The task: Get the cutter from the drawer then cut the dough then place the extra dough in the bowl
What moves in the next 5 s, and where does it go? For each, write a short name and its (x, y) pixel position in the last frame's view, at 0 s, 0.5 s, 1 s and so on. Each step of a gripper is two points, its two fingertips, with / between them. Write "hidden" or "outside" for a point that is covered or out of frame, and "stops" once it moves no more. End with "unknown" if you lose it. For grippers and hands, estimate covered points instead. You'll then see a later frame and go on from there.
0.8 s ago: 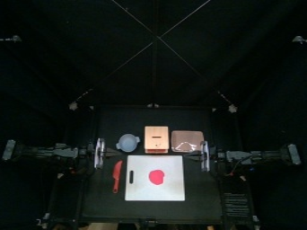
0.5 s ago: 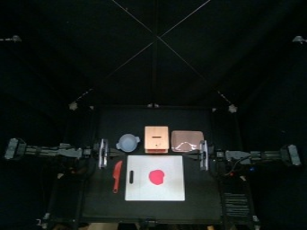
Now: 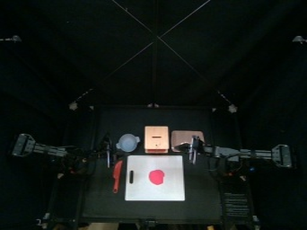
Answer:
left gripper: (125, 157)/(124, 155) (136, 157)/(133, 155) (146, 157)/(142, 155) (156, 156)/(150, 155) (160, 156)/(154, 155) (160, 156)/(155, 154) (160, 154)/(155, 153) stops
right gripper: (174, 148)/(174, 147) (167, 143)/(168, 141) (161, 137)/(162, 136) (156, 133)/(157, 132) stops

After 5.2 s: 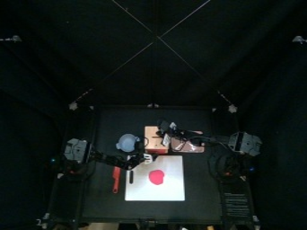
wooden drawer with red front: (156, 144) (156, 145) (156, 145) (156, 145) (156, 145) (156, 145) (156, 145) (156, 146) (156, 148) (156, 152) (157, 153)
left gripper: (158, 155)/(156, 154) (159, 160)/(158, 159) (159, 161)/(158, 160) (160, 158)/(156, 156) (160, 156)/(156, 154) (159, 155)/(156, 154) (158, 155)/(156, 154) (158, 156)/(156, 155) (158, 159)/(156, 158) (158, 162)/(156, 161) (159, 163)/(156, 162)

